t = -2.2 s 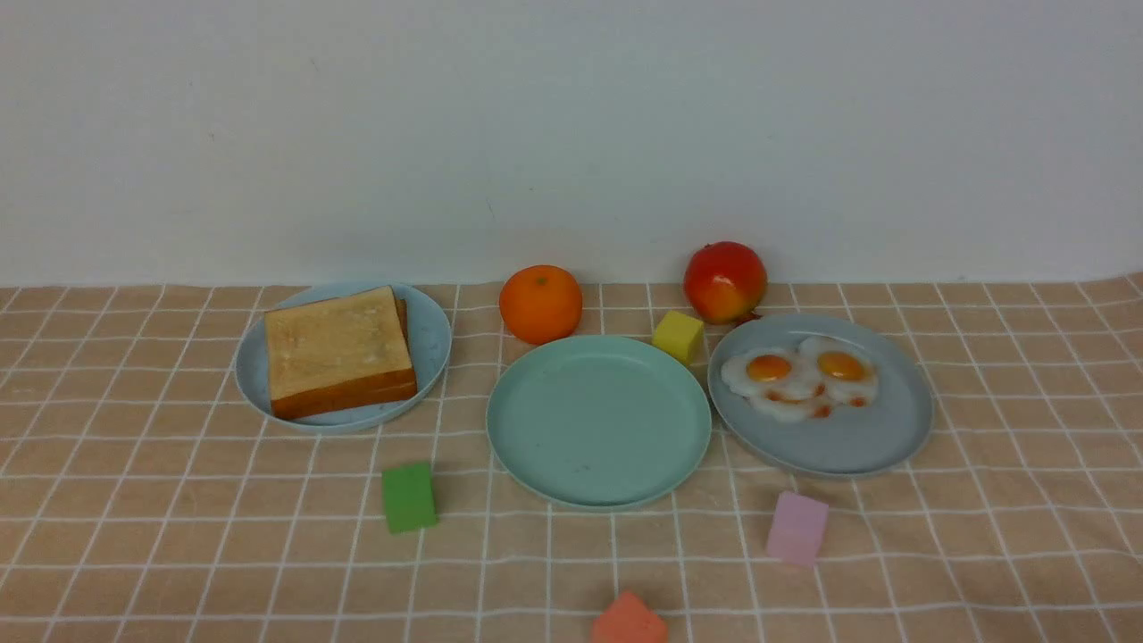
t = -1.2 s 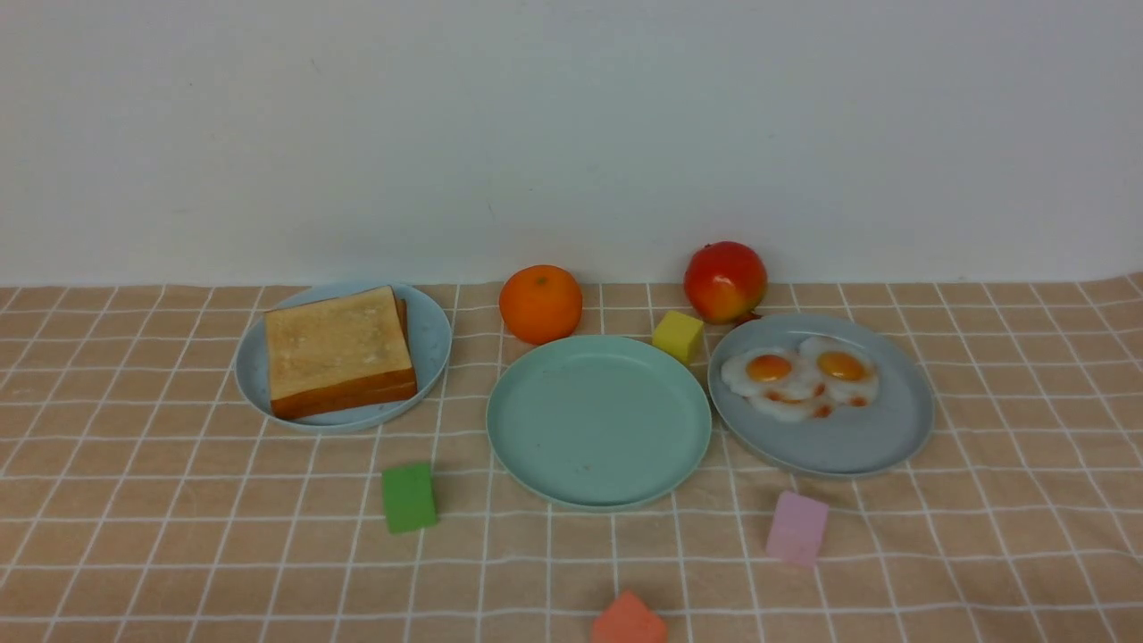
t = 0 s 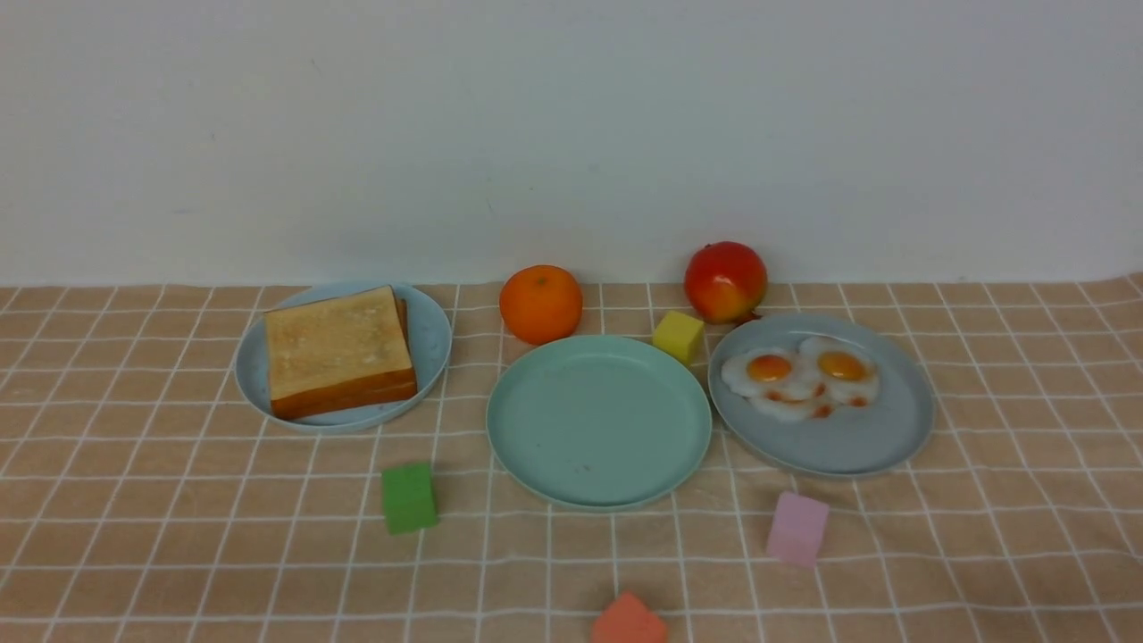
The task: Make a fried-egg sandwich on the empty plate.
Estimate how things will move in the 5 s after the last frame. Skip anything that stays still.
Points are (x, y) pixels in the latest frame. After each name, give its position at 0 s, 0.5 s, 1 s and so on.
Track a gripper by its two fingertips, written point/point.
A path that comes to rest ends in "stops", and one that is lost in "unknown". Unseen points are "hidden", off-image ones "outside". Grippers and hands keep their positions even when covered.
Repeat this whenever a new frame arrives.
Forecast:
toast slice: (338, 347) (338, 347) (338, 347) (338, 347) (338, 347) (338, 347) (357, 318) (389, 271) (438, 288) (498, 348) (558, 408)
robot's left gripper: outside outside outside (165, 375)/(204, 358) (229, 341)/(268, 322) (249, 367)/(300, 340) (292, 372)/(306, 366) (263, 263)/(266, 262) (506, 330)/(509, 329) (533, 432)/(545, 428) (424, 320)/(505, 320)
robot's right gripper: outside outside outside outside (1040, 351)/(1077, 358) (1033, 384)/(1070, 390) (1032, 389)/(1069, 395) (1030, 404)/(1067, 410) (1035, 414)/(1073, 418) (1042, 427)/(1081, 430) (1005, 379)/(1039, 388)

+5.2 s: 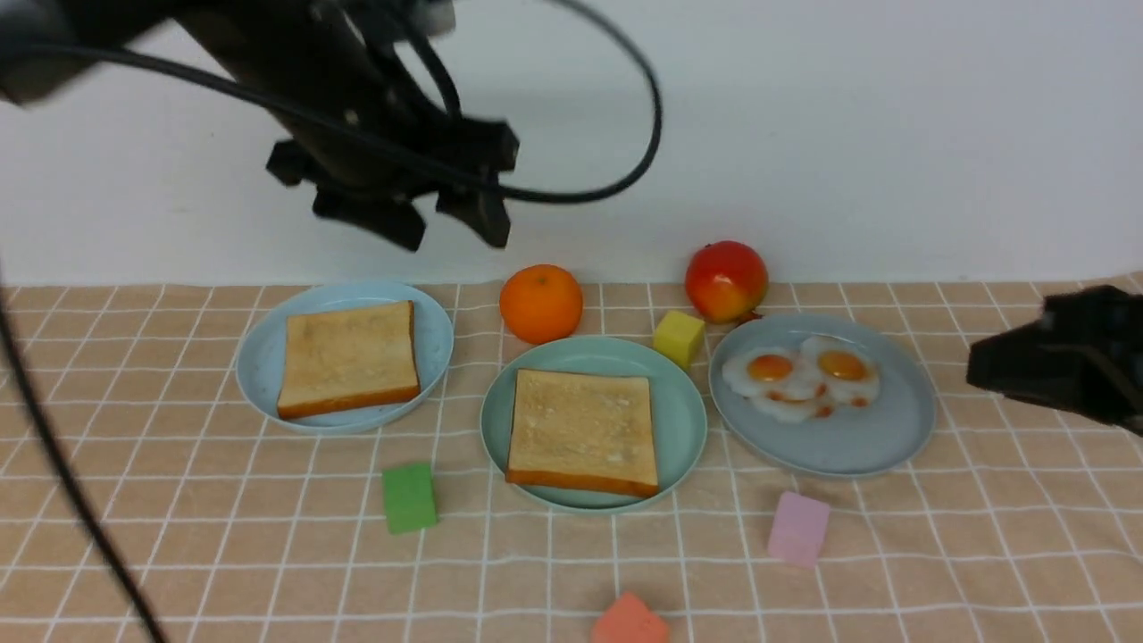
fried egg: (772, 375) (772, 375) (772, 375) (772, 375) (772, 375) (768, 374) (738, 362) (645, 325) (561, 391) (562, 416) (566, 422)
gray plate with fried eggs: (822, 395) (822, 395) (822, 395) (822, 395) (822, 395) (817, 395) (804, 395) stops
robot's left gripper: (435, 235)/(510, 233) (670, 401)/(672, 401) (681, 354)/(681, 354) (669, 375)/(669, 375) (662, 386)/(662, 386) (662, 387)/(662, 387) (554, 356)/(556, 357) (242, 336)/(245, 337) (192, 505)/(199, 507) (197, 507)/(206, 510) (251, 433)/(261, 436)
robot's right gripper: (967, 363)/(1001, 375) (870, 364)/(913, 410) (809, 356)/(837, 409) (798, 364)/(826, 414) (784, 360)/(810, 409) (790, 379)/(801, 402) (765, 369)/(769, 378) (649, 330)/(654, 338) (588, 387)/(595, 393) (584, 415)/(632, 433) (675, 269)/(730, 248)

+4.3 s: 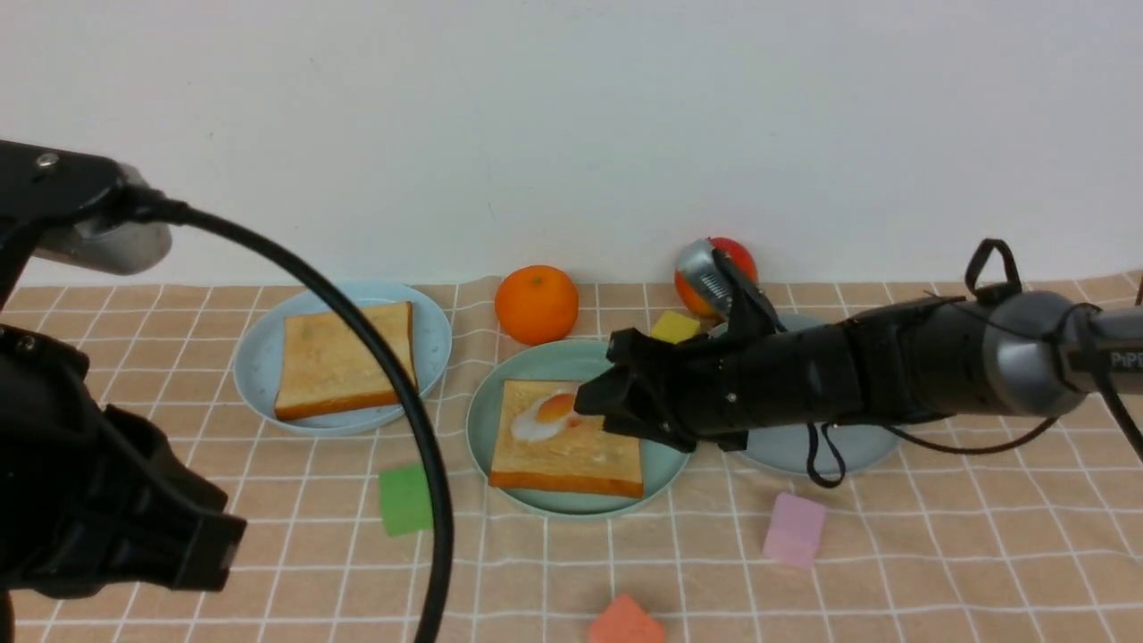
toast slice: (348, 359) (348, 359) (348, 359) (348, 359) (348, 359) (348, 358) (339, 297) (479, 345) (557, 393) (565, 405) (572, 418)
robot's left gripper: (195, 505)/(203, 508) (208, 505)/(218, 509) (294, 279)/(302, 280) (258, 382)/(258, 382) (258, 353)/(304, 334) (279, 393)/(329, 374) (296, 363)/(300, 362) (406, 298)/(409, 298) (520, 426)/(523, 425) (478, 435)/(524, 427) (368, 345)/(418, 348)
robot's right gripper: (578, 403)/(604, 421) (616, 335)/(678, 328) (951, 237)/(963, 231) (1081, 417)/(1081, 416) (1080, 453)/(1081, 453) (1079, 446)/(1081, 443) (1070, 445)/(1073, 441) (1068, 447)/(1072, 440) (1067, 448)/(1073, 439) (1081, 475)/(1088, 463) outside

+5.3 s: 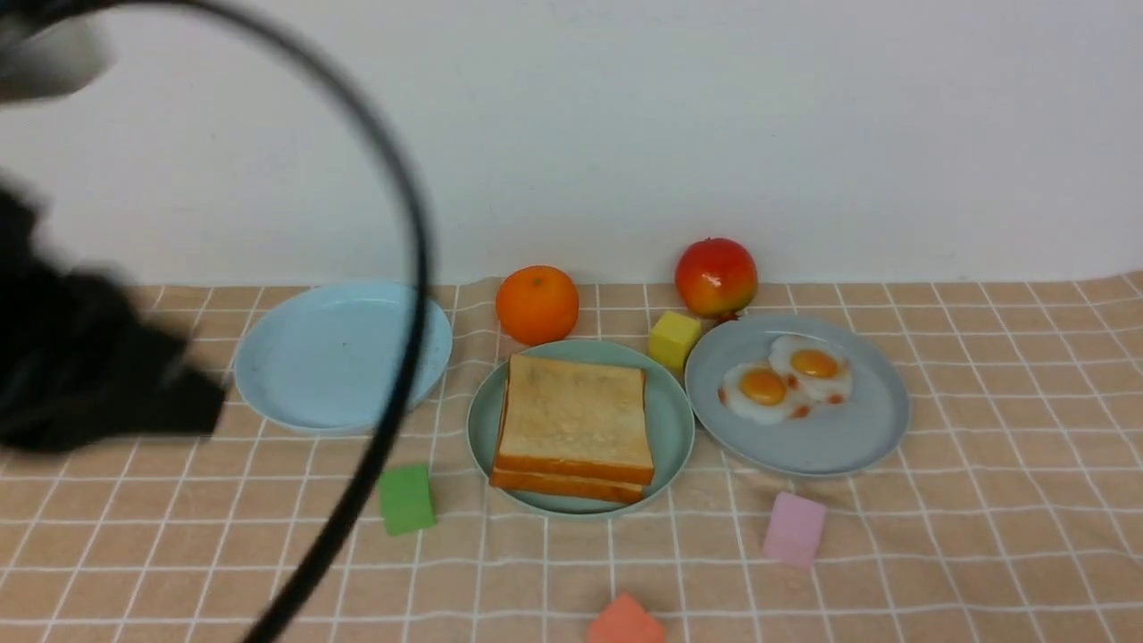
robot's left gripper: (206, 403)/(206, 403) outside outside outside outside stops

